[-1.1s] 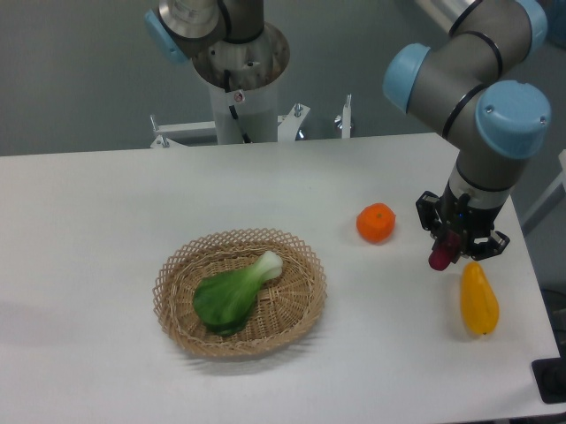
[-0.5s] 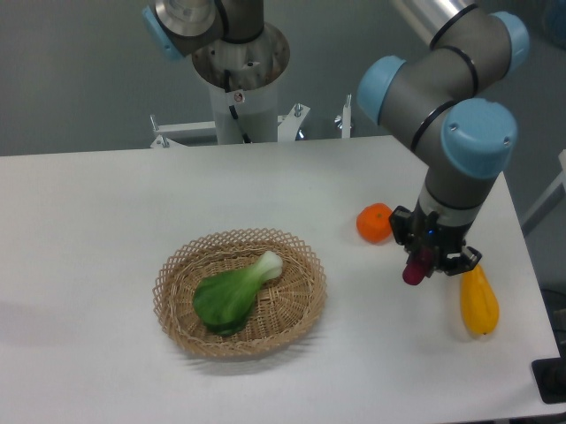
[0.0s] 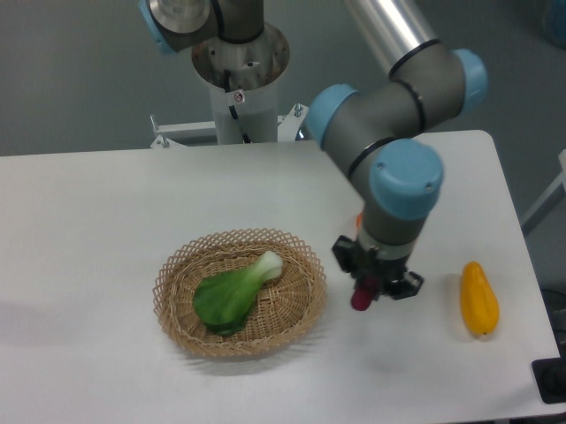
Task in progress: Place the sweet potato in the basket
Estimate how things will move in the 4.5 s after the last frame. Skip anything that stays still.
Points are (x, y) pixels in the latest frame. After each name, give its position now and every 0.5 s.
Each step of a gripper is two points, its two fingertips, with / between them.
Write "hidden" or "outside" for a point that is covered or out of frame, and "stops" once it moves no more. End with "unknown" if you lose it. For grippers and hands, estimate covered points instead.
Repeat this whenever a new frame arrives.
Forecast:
purple sweet potato: (367, 289) (310, 296) (296, 310) (275, 310) (270, 303) (272, 297) (270, 296) (268, 306) stops
gripper: (373, 292)/(367, 289) (315, 297)/(310, 294) (305, 314)/(300, 311) (283, 316)/(279, 312) (262, 307)/(260, 303) (271, 311)/(269, 306) (262, 312)/(256, 288) (267, 314)/(250, 272) (324, 305)/(290, 269) (403, 279)/(361, 250)

